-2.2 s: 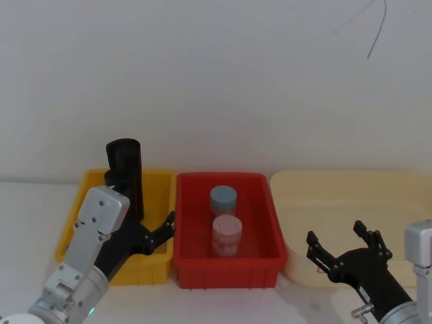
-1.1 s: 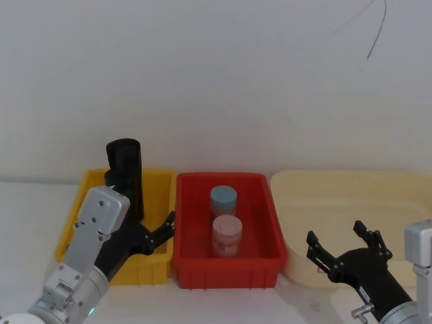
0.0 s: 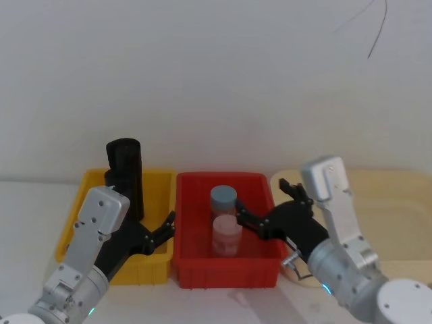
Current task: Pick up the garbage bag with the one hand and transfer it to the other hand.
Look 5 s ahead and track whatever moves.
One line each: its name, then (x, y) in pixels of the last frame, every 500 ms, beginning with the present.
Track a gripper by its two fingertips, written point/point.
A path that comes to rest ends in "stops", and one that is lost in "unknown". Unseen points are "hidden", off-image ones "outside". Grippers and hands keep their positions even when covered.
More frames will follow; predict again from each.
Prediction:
pink-lidded clear jar: (227, 236) (227, 236) (227, 236) (227, 236) (227, 236) (227, 236) (228, 233) (239, 214) (272, 176) (337, 142) (391, 139)
robot's right gripper: (238, 203)/(280, 182) (214, 206)/(251, 180) (205, 225)/(239, 201) (207, 237)/(240, 214) (210, 241)/(241, 218) (214, 239)/(238, 221) (217, 237)/(237, 223) (222, 217)/(243, 202) (259, 172)/(283, 157) (325, 134)/(354, 122) (391, 131)/(422, 122)

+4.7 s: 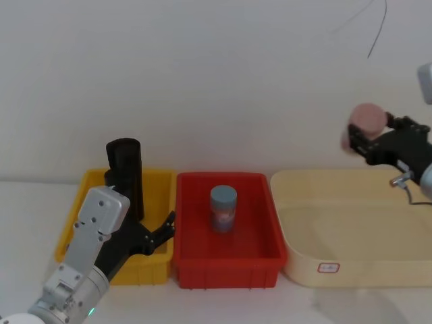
pink-lidded clear jar: (363, 129) (409, 146) (408, 156) (318, 234) stops
robot's left gripper: (133, 192)/(175, 216) (133, 192)/(175, 216) (133, 192)/(175, 216) (133, 192)/(175, 216) (133, 191)/(176, 214) (116, 205)/(162, 227) (96, 205)/(141, 225) (94, 199)/(138, 216) (92, 198)/(134, 214) (104, 194)/(143, 209) (126, 185)/(163, 200)
robot's right gripper: (350, 127)/(380, 116) (403, 141)/outside (395, 153)/(426, 144) (368, 153)/(413, 139) (362, 153)/(407, 138) stops

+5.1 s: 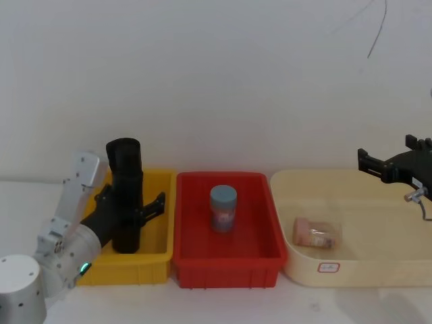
black garbage bag roll: (127, 210) (132, 208) (135, 206) (137, 203) (143, 183) (155, 140) (166, 92) (180, 62) (201, 109) (210, 131) (215, 142)
robot's left gripper: (128, 181)/(165, 196) (135, 169)/(166, 183) (142, 168)/(161, 177) (143, 168)/(160, 175) (149, 149)/(165, 156) (154, 88)/(172, 96) (164, 17)/(182, 26) outside/(190, 6) (205, 63)/(223, 73) (217, 88)/(234, 99) (221, 96)/(238, 106)
robot's right gripper: (360, 152)/(405, 138) (360, 152)/(405, 138) (360, 152)/(405, 138) (360, 152)/(405, 138) (360, 152)/(405, 138) (360, 152)/(405, 138) (349, 148)/(393, 129) (329, 146)/(372, 118) (322, 158)/(364, 116) (299, 179)/(337, 132) (279, 197)/(314, 157)

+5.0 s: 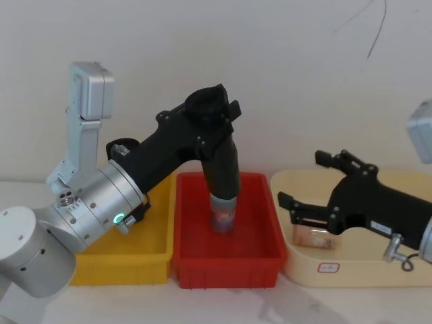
black garbage bag roll: (215, 142) (215, 144) (216, 144) (216, 144) (216, 144) (216, 144) (216, 144) (216, 144) (216, 144) (221, 140) (236, 133)
robot's left gripper: (221, 96)/(238, 106) (222, 98)/(239, 108) (222, 98)/(239, 109) (222, 98)/(239, 109) (222, 98)/(239, 109) (222, 98)/(239, 109) (222, 98)/(239, 109) (222, 98)/(239, 109) (222, 98)/(239, 109) (219, 96)/(243, 110) (210, 92)/(252, 116)
robot's right gripper: (279, 197)/(314, 157) (256, 202)/(290, 169) (237, 193)/(271, 162) (221, 189)/(255, 156) (208, 188)/(241, 154) (207, 179)/(240, 145) (201, 176)/(234, 141) (197, 171)/(226, 139) (201, 163)/(218, 145) stops

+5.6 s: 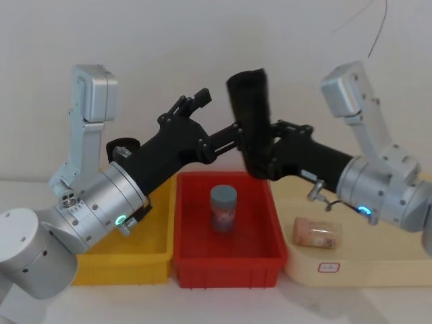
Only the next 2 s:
black garbage bag roll: (253, 124) (311, 108) (362, 109) (388, 125) (381, 170)
robot's right gripper: (239, 141)/(256, 124) (295, 121)/(314, 108) (352, 116)/(372, 107) (375, 137)/(394, 129) (367, 142)/(389, 134)

